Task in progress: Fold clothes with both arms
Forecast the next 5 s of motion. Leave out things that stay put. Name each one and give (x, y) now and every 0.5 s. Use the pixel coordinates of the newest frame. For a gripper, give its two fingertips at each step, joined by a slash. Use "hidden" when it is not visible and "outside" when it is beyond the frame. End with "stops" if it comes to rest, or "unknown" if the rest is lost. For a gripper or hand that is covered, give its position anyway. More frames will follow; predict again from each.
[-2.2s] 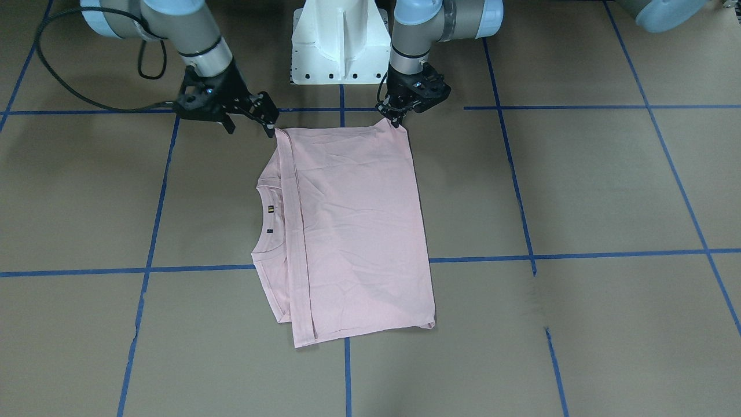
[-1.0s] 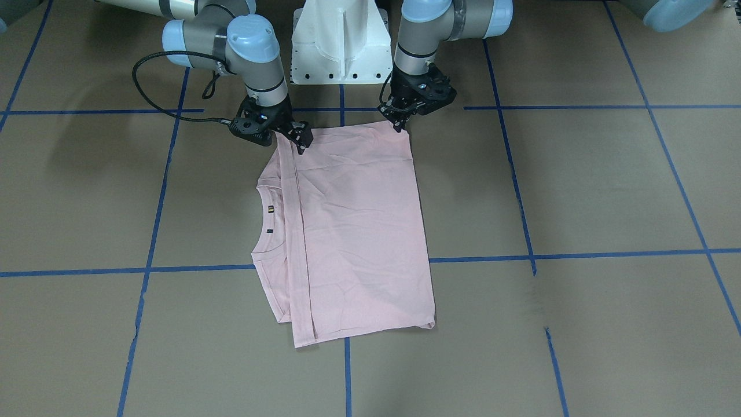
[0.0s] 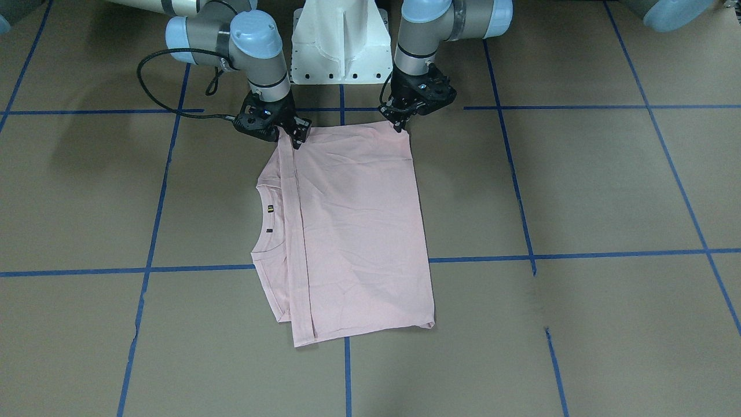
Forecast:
pink T-shirt: (347, 233) (347, 233) (348, 222) (349, 204) (351, 187) (350, 200) (350, 216) (343, 235) (338, 248) stops
robot's left gripper: (398, 131)/(398, 131) (398, 131)/(398, 131) (396, 126)/(395, 126) (398, 96)/(397, 96) (399, 72)/(398, 73) (404, 121)/(403, 121) (408, 151)/(406, 151) (433, 245)/(431, 246) (473, 276)/(448, 286) (502, 248)/(464, 255) (650, 223)/(605, 220)
robot's right gripper: (299, 148)/(280, 142) (295, 147)/(289, 145) (295, 142)/(293, 141) (298, 117)/(297, 116) (298, 107)/(297, 107) (298, 147)/(296, 147) (299, 179)/(298, 179) (300, 256)/(298, 255) (284, 316)/(260, 304) (242, 342)/(200, 322) (28, 337)/outside

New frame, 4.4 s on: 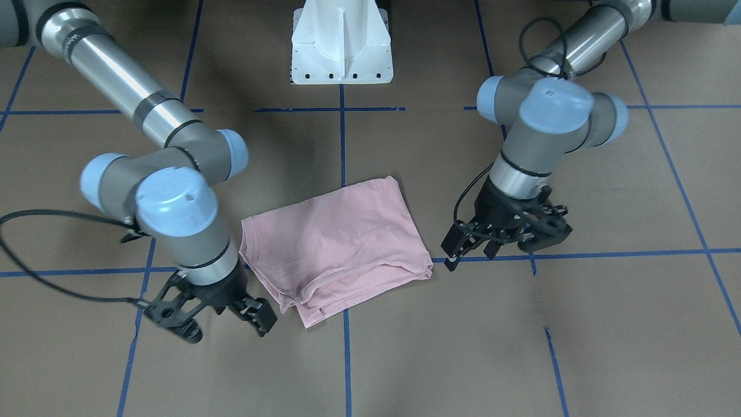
robot's left gripper: (487, 258)/(450, 268) (598, 228)/(556, 227) outside/(720, 204) outside outside outside outside outside stops
robot's right gripper: (265, 334)/(225, 314) (103, 346)/(54, 332) outside outside outside outside outside outside stops

